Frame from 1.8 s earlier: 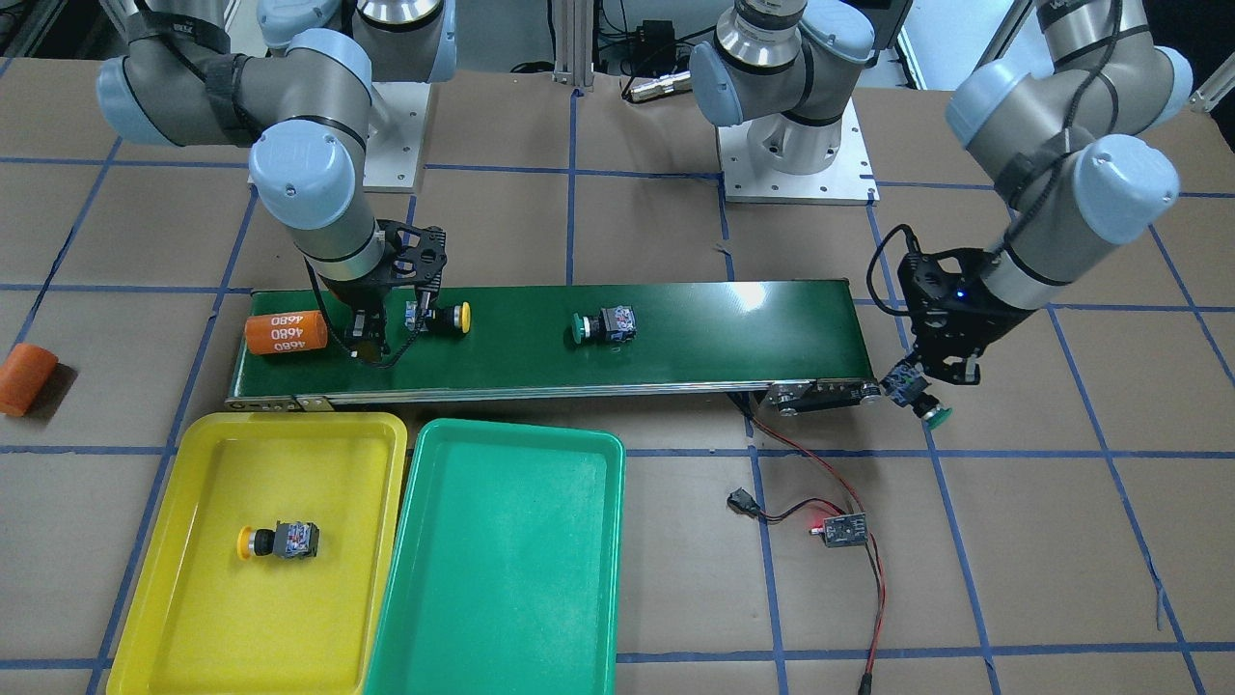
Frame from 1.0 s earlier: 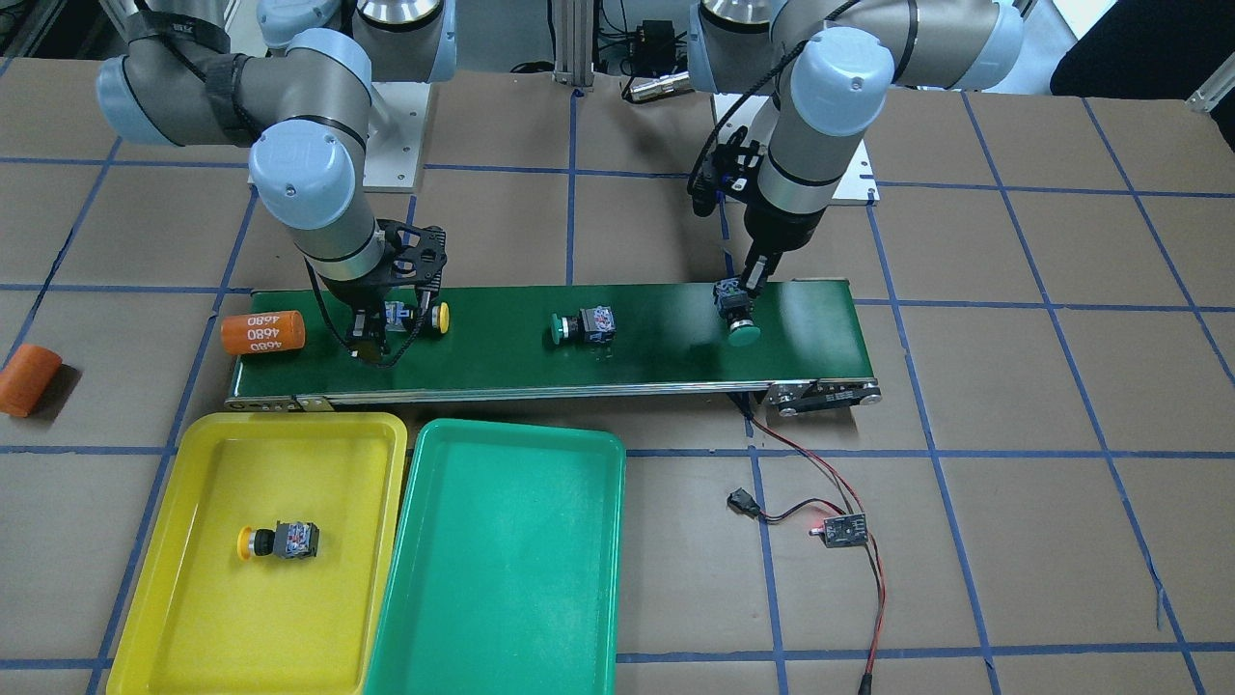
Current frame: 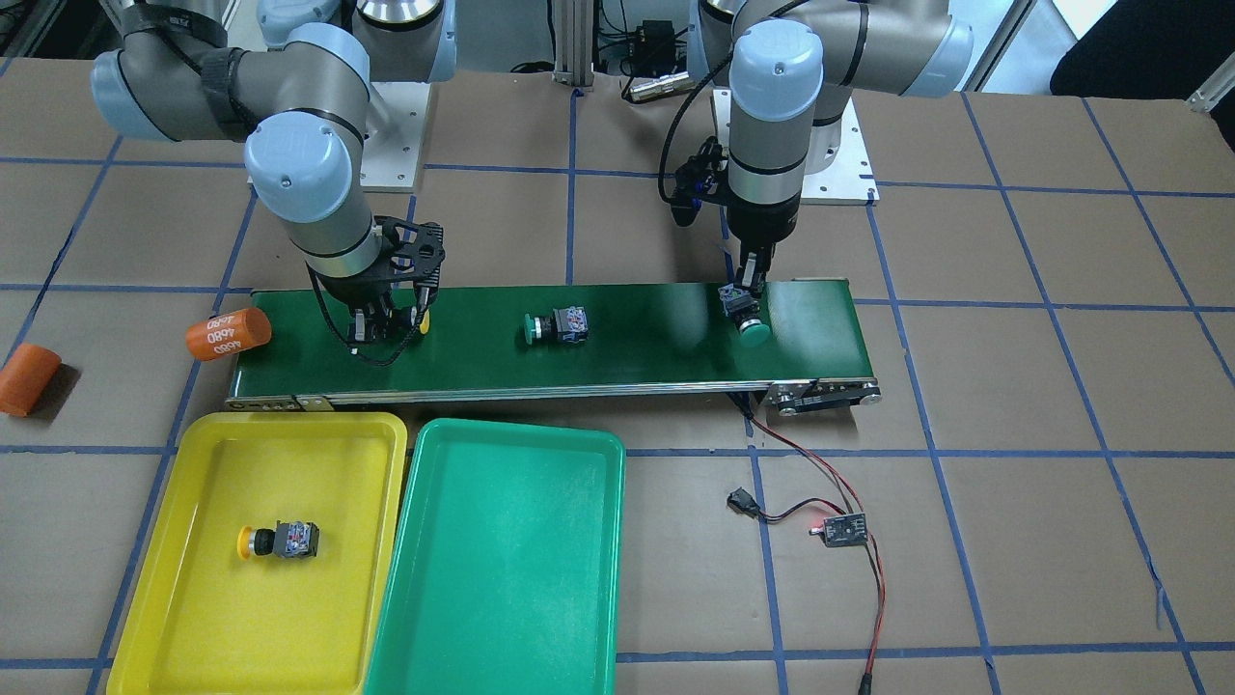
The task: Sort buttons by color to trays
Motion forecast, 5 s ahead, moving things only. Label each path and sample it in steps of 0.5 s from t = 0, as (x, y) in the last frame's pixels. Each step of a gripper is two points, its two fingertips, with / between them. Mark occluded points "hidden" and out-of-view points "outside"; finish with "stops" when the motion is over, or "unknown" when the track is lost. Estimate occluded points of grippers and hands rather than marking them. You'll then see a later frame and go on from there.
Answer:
orange cylinder with white print: (228, 334) (156, 377) stops
yellow push button: (398, 319) (377, 371) (312, 446) (288, 465) (276, 467) (264, 469) stops
green push button: (556, 326) (540, 326) (526, 328) (511, 328) (497, 328) (482, 328) (467, 328) (453, 329) (439, 330) (424, 330) (409, 330)
green push button: (743, 313) (776, 313) (776, 303) (768, 307) (758, 314) (749, 320) (735, 320) (721, 321) (707, 322) (693, 322) (679, 323)
robot's left gripper: (753, 294)/(753, 294) (766, 295)/(766, 294) (758, 290)/(758, 290) (752, 289)/(750, 287) (787, 302)/(746, 283) (826, 249)/(758, 222) (866, 203)/(780, 181) (863, 201)/(774, 193) (884, 224)/(791, 220) (888, 228)/(795, 224) (892, 234)/(798, 229)
robot's right gripper: (387, 310)/(385, 332) (363, 358)/(359, 382) (304, 439)/(296, 466) (288, 444)/(276, 478) (314, 392)/(290, 466) (352, 297)/(345, 364) (362, 271)/(355, 334) (378, 274)/(364, 335) (379, 279)/(366, 340) (375, 294)/(363, 354) (375, 298)/(364, 358)

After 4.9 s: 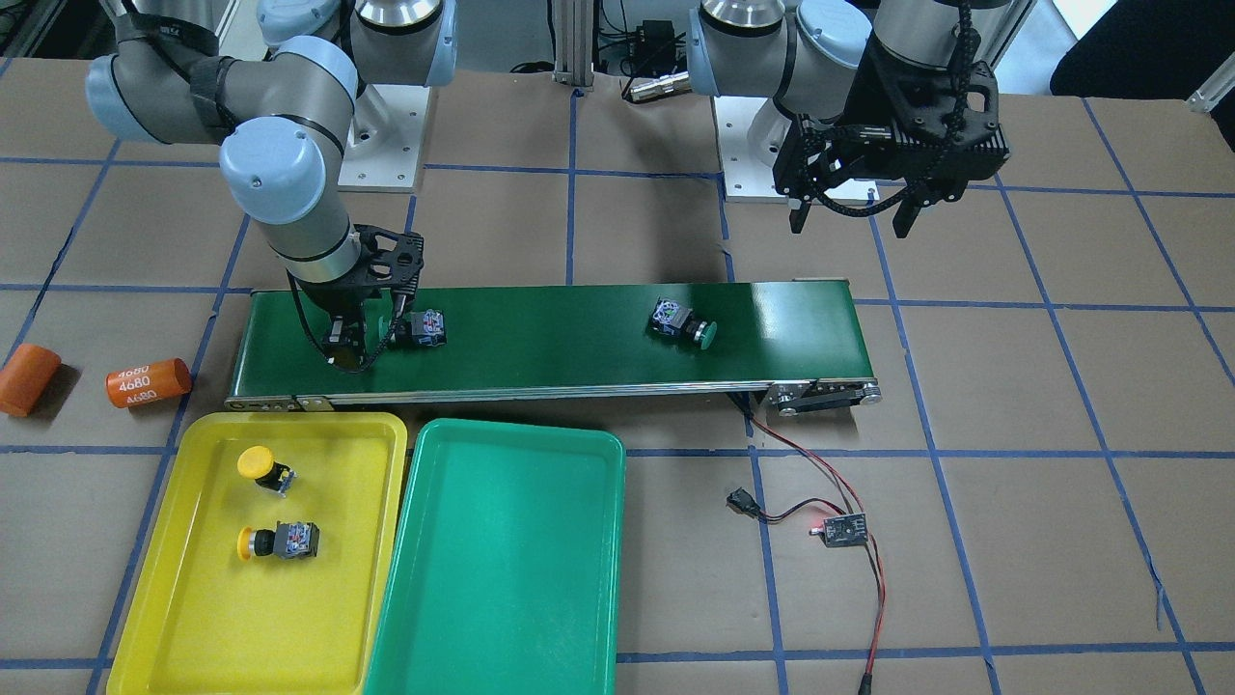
green push button: (413, 330) (400, 331) (387, 332) (384, 345) (420, 401) (455, 458) (481, 499) (494, 521) stops
green push button: (683, 322) (669, 323) (655, 324) (642, 324) (629, 324) (617, 324) (603, 325) (590, 326) (577, 326) (564, 326) (550, 328)
robot's left gripper: (891, 233)/(797, 228) (893, 235)/(799, 230) (894, 235)/(799, 230) (893, 234)/(799, 230) (893, 234)/(799, 230) (893, 234)/(799, 230) (893, 234)/(799, 230) (894, 234)/(800, 230) (895, 233)/(801, 229) (896, 233)/(801, 229) (915, 236)/(821, 234)
robot's right gripper: (375, 297)/(364, 358) (375, 298)/(364, 359) (375, 302)/(365, 358) (372, 320)/(367, 346) (367, 329)/(362, 357) (427, 410)/(420, 442) (474, 485)/(469, 520) (453, 465)/(437, 541) (356, 388)/(338, 463) (351, 306)/(339, 373) (359, 306)/(345, 371)

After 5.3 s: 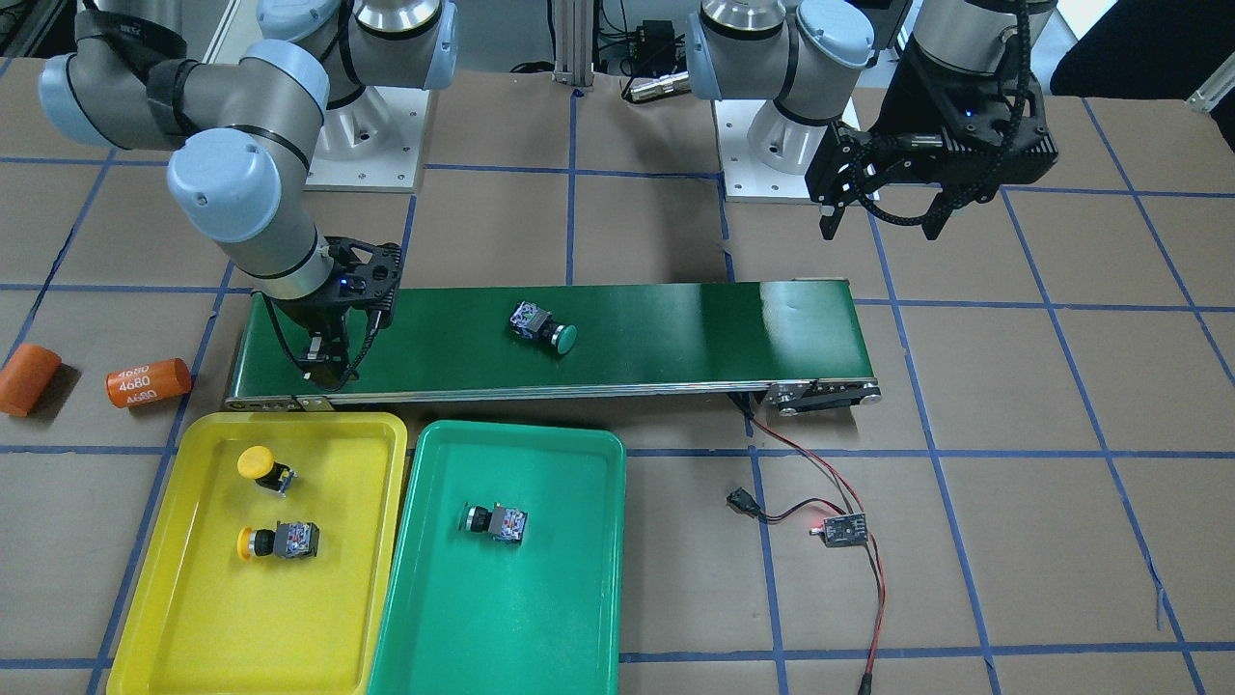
green push button: (542, 328) (530, 328) (516, 328) (502, 328) (488, 328) (475, 329) (462, 329) (449, 330) (435, 330) (420, 330) (406, 331)
robot's left gripper: (920, 235)/(827, 234) (910, 242)/(818, 240) (905, 240)/(813, 238) (900, 239)/(809, 235) (901, 245)/(810, 241) (899, 248)/(808, 244) (894, 259)/(803, 253) (894, 269)/(803, 262) stops
robot's right gripper: (364, 308)/(351, 372) (372, 311)/(359, 374) (379, 306)/(368, 368) (383, 301)/(367, 362) (385, 291)/(367, 351) stops

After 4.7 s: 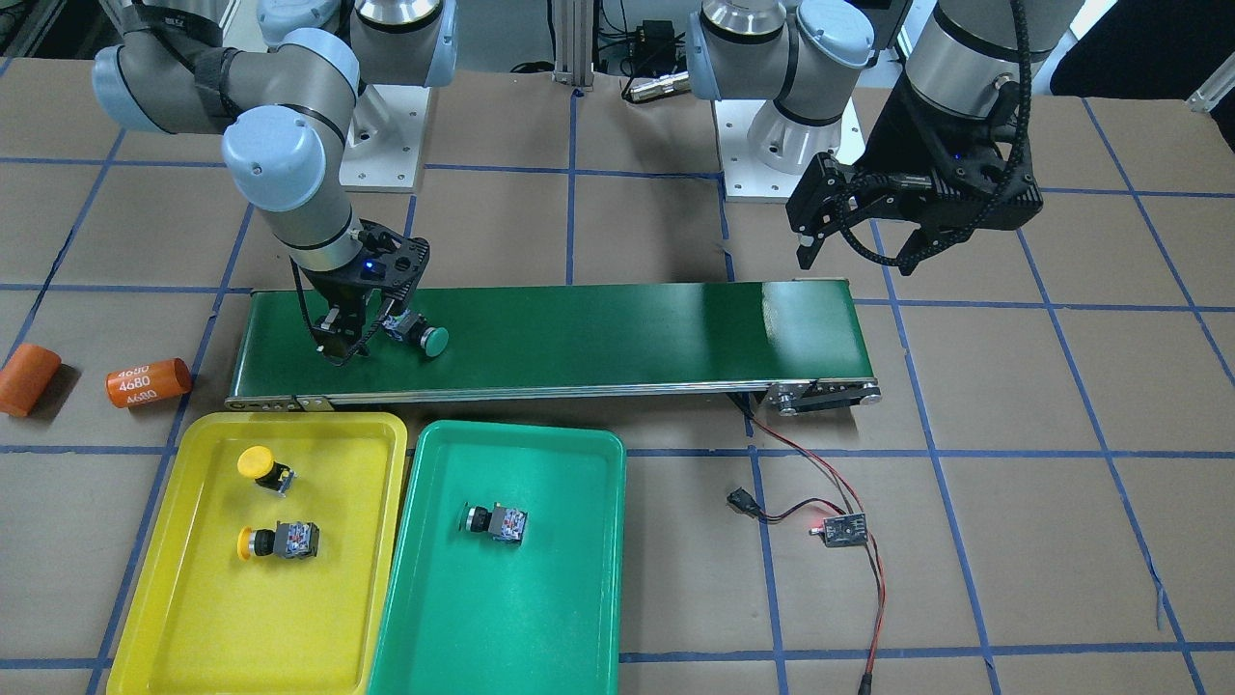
green push button: (413, 330) (401, 332) (388, 333) (400, 376) (437, 460) (473, 543) (469, 580) (467, 604) stops
robot's right gripper: (390, 291)/(363, 348) (391, 292)/(363, 349) (385, 315)/(369, 347) (372, 332)/(358, 361) (433, 444)/(423, 480) (469, 502)/(459, 547) (470, 486)/(453, 566) (439, 415)/(406, 498) (386, 310)/(306, 378) (324, 293)/(220, 330) (317, 302)/(213, 328)

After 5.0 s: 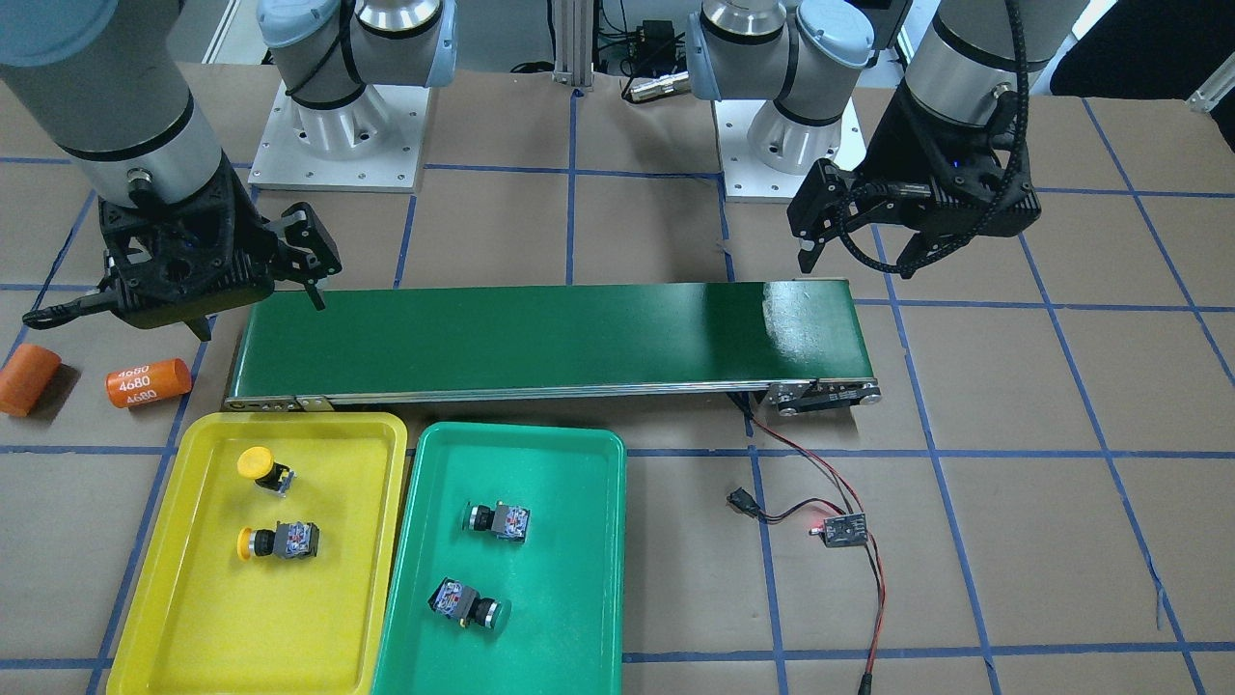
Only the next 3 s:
robot's right gripper: (317, 301)/(213, 328) (322, 293)/(219, 309) (340, 293)/(241, 305) stops

